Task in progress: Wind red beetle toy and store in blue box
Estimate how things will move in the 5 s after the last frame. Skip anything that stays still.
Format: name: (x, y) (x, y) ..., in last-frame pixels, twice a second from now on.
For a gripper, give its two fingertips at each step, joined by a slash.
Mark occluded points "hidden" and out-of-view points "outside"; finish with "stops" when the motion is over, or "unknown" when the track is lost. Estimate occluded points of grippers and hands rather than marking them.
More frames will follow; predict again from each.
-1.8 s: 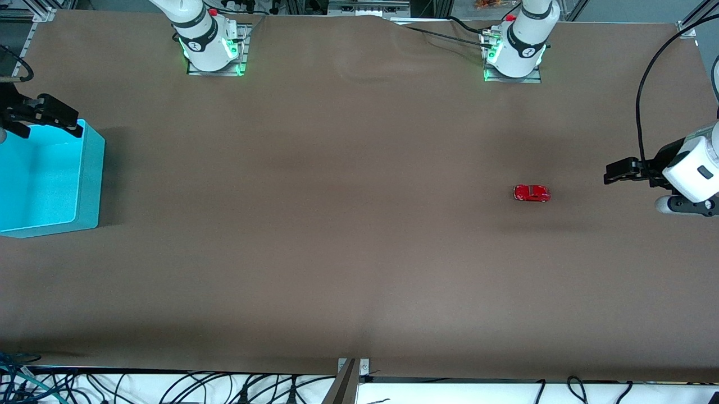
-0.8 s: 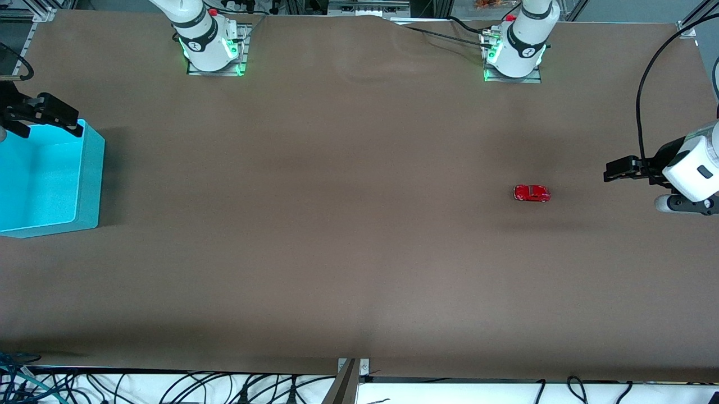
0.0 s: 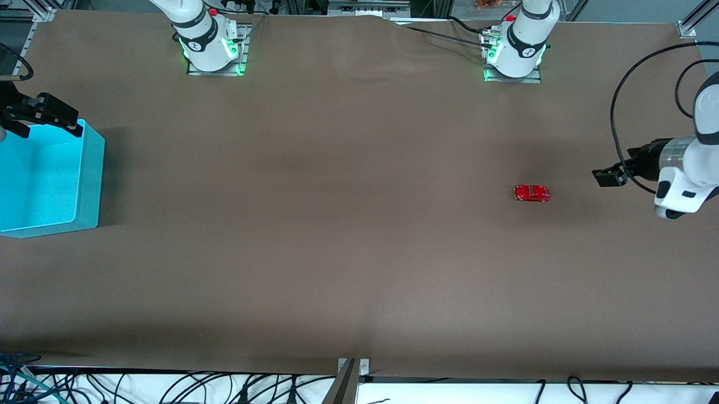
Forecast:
red beetle toy car: (531, 194) (531, 194) (531, 194) (531, 194) (531, 194) (531, 194) (531, 194) (528, 194) (512, 196) (497, 196) (502, 197)
robot's left gripper: (587, 184)/(611, 157) (573, 199)/(583, 168) (551, 202)/(555, 171) (544, 205)/(544, 176) (541, 209)/(540, 180) (540, 208)/(538, 180) (536, 205)/(535, 182) (529, 201)/(529, 187) (501, 204)/(500, 190) (498, 204)/(497, 190) (510, 205)/(509, 191)

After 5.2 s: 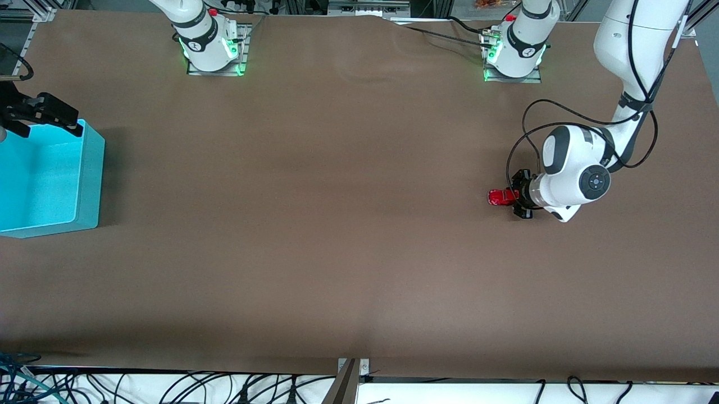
red beetle toy car: (506, 198) (516, 198) (527, 198) (535, 199) (536, 199) (519, 200) (437, 198) (326, 199) (218, 202) (156, 206) (134, 208)
robot's left gripper: (514, 205)/(513, 191) (526, 205)/(525, 191) (535, 206)/(534, 192) (539, 206)/(538, 192) (541, 210)/(540, 194) (542, 217)/(541, 192) (543, 220)/(542, 194) (547, 227)/(550, 197) (554, 236)/(564, 207) (567, 226)/(592, 203) (587, 227)/(616, 209)

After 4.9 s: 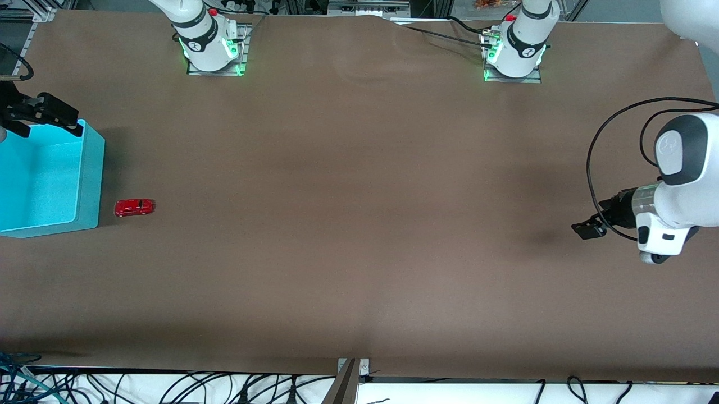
robot's left gripper: (583, 229)/(611, 210) (603, 221)/(637, 207) (607, 208)/(644, 197) (615, 197)/(656, 192) (607, 196)/(649, 193) stops
robot's right gripper: (31, 135)/(79, 135) (32, 134)/(80, 134) (33, 133)/(80, 133) (43, 143)/(88, 144) (40, 155)/(82, 159) (54, 160)/(93, 164) (67, 169)/(100, 180) (89, 167)/(114, 185) (103, 174)/(119, 198) (107, 181)/(118, 206) (115, 189)/(122, 214)

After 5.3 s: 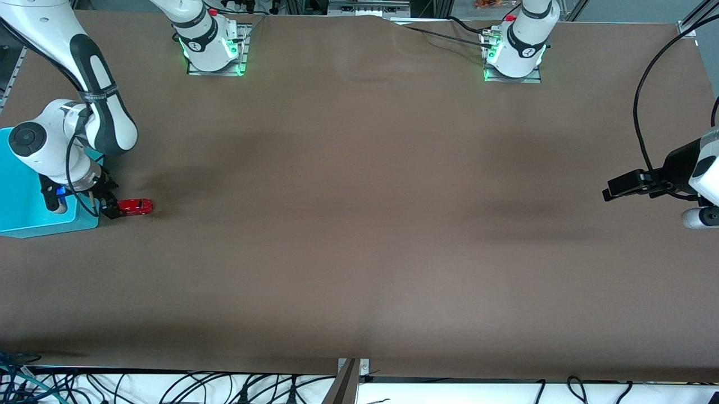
red beetle toy car: (134, 208) (134, 208) (134, 208) (134, 207) (134, 207) (134, 204) (127, 189) (112, 172) (76, 153) (40, 145) (30, 151)
robot's right gripper: (119, 192)/(126, 217) (125, 195)/(131, 219) (128, 195)/(133, 219) (131, 202)/(134, 215) (133, 204)/(135, 216) (128, 192)/(132, 205) (119, 175)/(127, 187) (91, 157)/(103, 167) (46, 142)/(61, 149) (21, 145)/(38, 150) (29, 154)/(46, 157)

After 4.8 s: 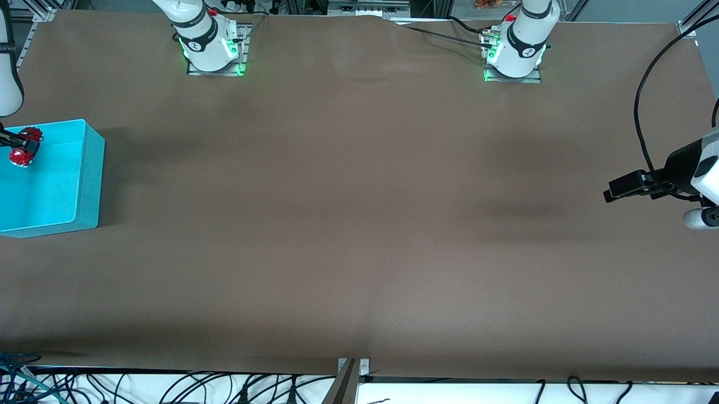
red beetle toy car: (26, 147) (36, 156) (54, 164) (57, 166) stops
robot's right gripper: (24, 150)/(41, 154) (42, 161)/(58, 164) (49, 163)/(65, 165) (53, 165)/(68, 168) (46, 164)/(73, 169) (37, 163)/(69, 168) (27, 148)/(59, 154) (22, 131)/(55, 137) (13, 112)/(48, 118) outside/(20, 100) outside/(6, 84)

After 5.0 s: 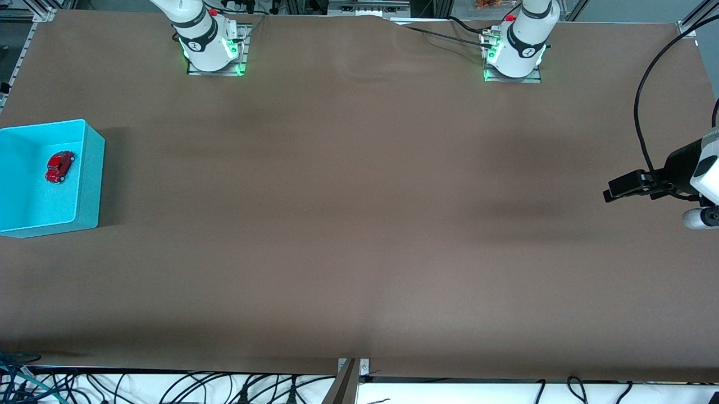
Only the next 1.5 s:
robot's right gripper: outside/(6, 84) outside/(42, 94) (45, 102)/(90, 104) (53, 125)/(99, 125)

